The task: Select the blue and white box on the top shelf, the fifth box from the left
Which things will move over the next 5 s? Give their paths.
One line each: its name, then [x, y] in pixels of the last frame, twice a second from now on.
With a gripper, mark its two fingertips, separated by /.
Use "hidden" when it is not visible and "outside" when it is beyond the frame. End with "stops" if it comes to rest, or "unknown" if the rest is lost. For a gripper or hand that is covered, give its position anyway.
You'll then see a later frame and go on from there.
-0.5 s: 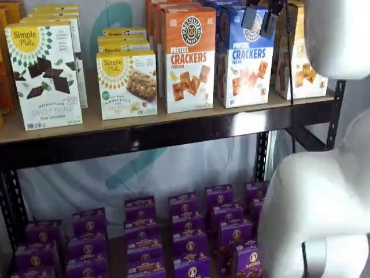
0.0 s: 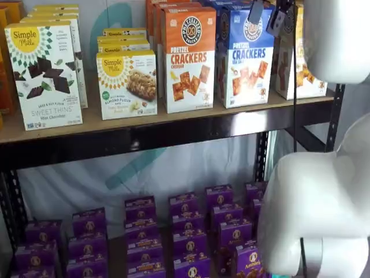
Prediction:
blue and white pretzel crackers box: [247, 57] [247, 57] [247, 57] [247, 57] [247, 57] [247, 57] [248, 56] [249, 56] [255, 56] [262, 57] [267, 57]
robot gripper: [253, 22]/[272, 34] [250, 12]/[261, 24] [246, 2]/[250, 13] [247, 3]/[252, 17] [246, 7]/[252, 23] [246, 13]/[254, 31] [247, 19]/[255, 36] [247, 27]/[255, 39] [253, 26]/[262, 38] [259, 25]/[269, 37] [264, 25]/[274, 36]

